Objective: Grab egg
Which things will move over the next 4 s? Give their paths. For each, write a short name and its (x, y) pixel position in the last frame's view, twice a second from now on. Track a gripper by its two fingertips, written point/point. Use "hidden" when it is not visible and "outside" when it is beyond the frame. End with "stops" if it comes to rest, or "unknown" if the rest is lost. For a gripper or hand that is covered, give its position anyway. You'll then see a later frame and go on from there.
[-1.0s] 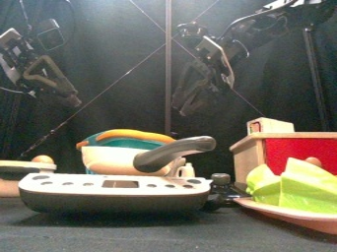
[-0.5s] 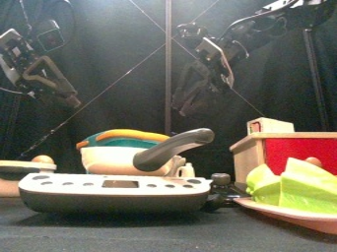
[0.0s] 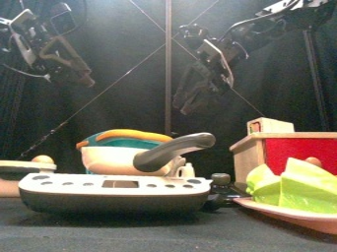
brown egg: (43, 165) (43, 165) (43, 165) (43, 165) (43, 165) (43, 165) (42, 164) (38, 162) (35, 160)
left gripper: (92, 85)/(88, 86) (92, 91)/(90, 92) (62, 119)/(67, 117) (41, 132)/(52, 131) (34, 145)/(53, 142) (28, 157)/(55, 153) (25, 167)/(57, 163) (25, 170)/(56, 166) (25, 169)/(55, 166)
right gripper: (175, 107)/(184, 114) (179, 112)/(188, 120) (179, 113)/(189, 120) (179, 113)/(189, 120) (179, 114)/(189, 121) (179, 116)/(189, 122) (179, 116)/(189, 123) stops

